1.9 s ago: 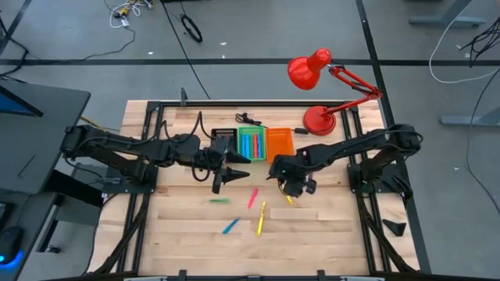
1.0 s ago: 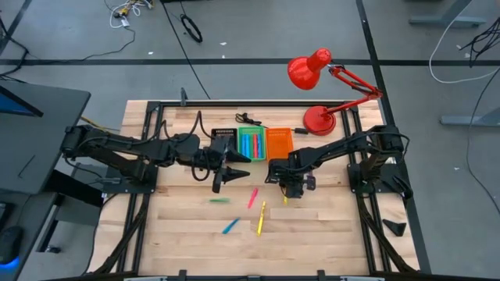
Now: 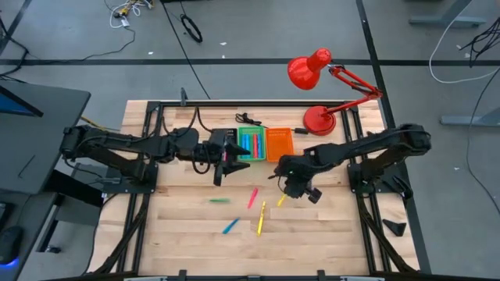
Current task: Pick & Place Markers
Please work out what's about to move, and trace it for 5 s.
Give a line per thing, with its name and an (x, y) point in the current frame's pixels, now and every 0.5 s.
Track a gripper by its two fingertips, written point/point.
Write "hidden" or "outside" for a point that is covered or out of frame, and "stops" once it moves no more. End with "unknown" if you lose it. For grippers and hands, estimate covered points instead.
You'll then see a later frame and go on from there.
yellow marker: (287, 194) (273, 185) (266, 172) (257, 164) (255, 161) (255, 159) (254, 144) (243, 137) hidden hidden hidden
robot's left gripper: (251, 154)/(250, 165) (250, 149)/(250, 160) (251, 150)/(250, 161) (253, 160)/(251, 172) (262, 165)/(259, 177) (260, 170)/(260, 170) (260, 158)/(260, 159) (251, 149)/(251, 149) (222, 158)/(222, 158) (214, 155)/(215, 155) (224, 157)/(224, 157)
robot's right gripper: (287, 195)/(287, 195) (273, 187)/(272, 187) (266, 176)/(266, 174) (257, 169)/(256, 168) (255, 165)/(255, 164) (255, 165)/(255, 163) (258, 156)/(258, 148) (263, 156)/(262, 147) stops

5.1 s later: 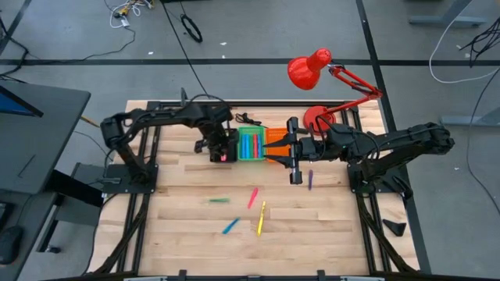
robot's left gripper: (226, 156)/(226, 155) (227, 157)/(228, 157) (222, 157)/(231, 155) (221, 147)/(231, 147) (222, 146)/(230, 150) (223, 161)/(227, 170) (224, 159)/(224, 172) (219, 162)/(218, 174) (219, 169)/(219, 180) stops
robot's right gripper: (263, 156)/(263, 147) (263, 156)/(263, 148) (263, 158)/(262, 149) (263, 168)/(261, 156) (268, 180)/(262, 162) (268, 186)/(260, 170) (269, 205)/(258, 192) (270, 219)/(259, 208) (269, 216)/(258, 208) (270, 210)/(261, 206) (265, 207)/(264, 207)

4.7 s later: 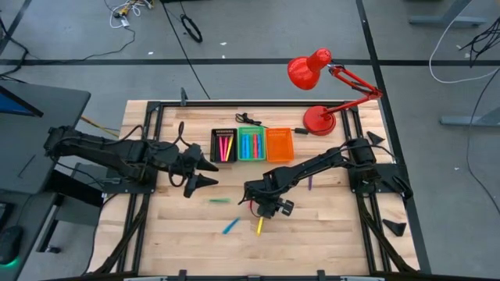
yellow marker: (261, 219) (260, 216) (252, 200) (242, 179) (234, 160) (232, 145) (232, 145) (232, 139) (229, 128) (217, 132) (208, 152)
robot's left gripper: (219, 171)/(218, 182) (219, 171)/(219, 182) (221, 168)/(220, 179) (222, 166)/(222, 177) (224, 150)/(222, 164) (234, 146)/(233, 160) (245, 145)/(243, 158) (244, 152)/(244, 153) (240, 131)/(240, 132) (222, 140)/(222, 140) (201, 163)/(202, 163)
robot's right gripper: (268, 209)/(262, 206) (267, 207)/(266, 207) (273, 200)/(273, 200) (256, 190)/(256, 190) (243, 165)/(243, 165) (241, 156)/(241, 155) (241, 156)/(241, 156) (241, 157)/(241, 155) (255, 153)/(255, 145) (267, 143)/(267, 133) (267, 143)/(267, 132)

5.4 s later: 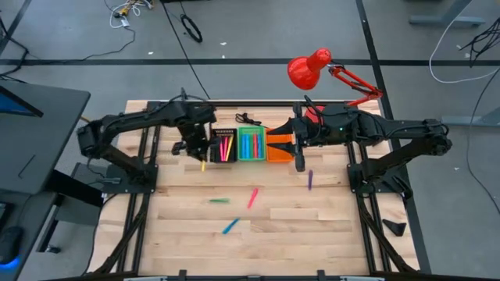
yellow marker: (205, 155) (217, 140) (217, 143) stops
robot's left gripper: (205, 162)/(205, 162) (217, 148)/(218, 148) (215, 151)/(216, 151) (216, 151)/(219, 150) (222, 134)/(228, 135) (228, 121)/(230, 127) (212, 144)/(211, 152) (210, 171)/(208, 178) (214, 194)/(211, 201) (214, 199)/(212, 207) (214, 202)/(214, 202)

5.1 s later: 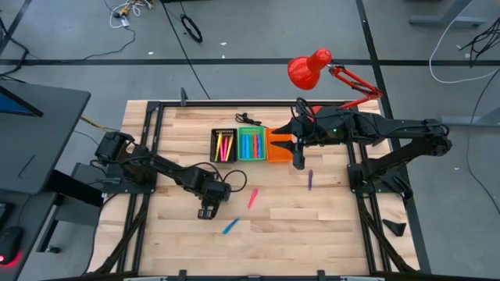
green marker: (220, 201) (225, 180) (236, 145) (253, 125) (263, 123) (265, 122) (273, 117) (285, 119) (290, 134) (283, 142) hidden
robot's left gripper: (215, 202)/(214, 202) (224, 189)/(224, 189) (239, 148)/(240, 148) (256, 129)/(256, 130) (264, 127)/(264, 127) (264, 126)/(264, 127) (252, 121)/(254, 131) (240, 124)/(243, 132) stops
robot's right gripper: (271, 142)/(272, 133) (270, 140)/(272, 131) (265, 130)/(266, 121) (255, 131)/(257, 119) (256, 130)/(257, 120) (257, 125)/(257, 123) (267, 115)/(268, 114) (277, 115)/(279, 114) (288, 139)/(289, 139) (279, 142)/(280, 142) (272, 143)/(274, 143)

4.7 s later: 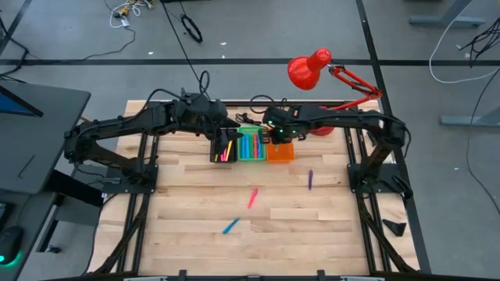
robot's left gripper: (241, 127)/(243, 135) (241, 127)/(243, 135) (241, 130)/(243, 139) (236, 141)/(238, 149) (234, 155)/(238, 161) (235, 180)/(238, 184) (235, 199)/(240, 202) (229, 215)/(234, 218) (228, 222)/(233, 225) (227, 221)/(231, 225) (227, 221)/(228, 221)
robot's right gripper: (273, 142)/(274, 142) (272, 145)/(273, 145) (268, 148)/(274, 147) (268, 143)/(274, 141) (267, 154)/(272, 150) (269, 174)/(271, 168) (274, 174)/(275, 168) stops

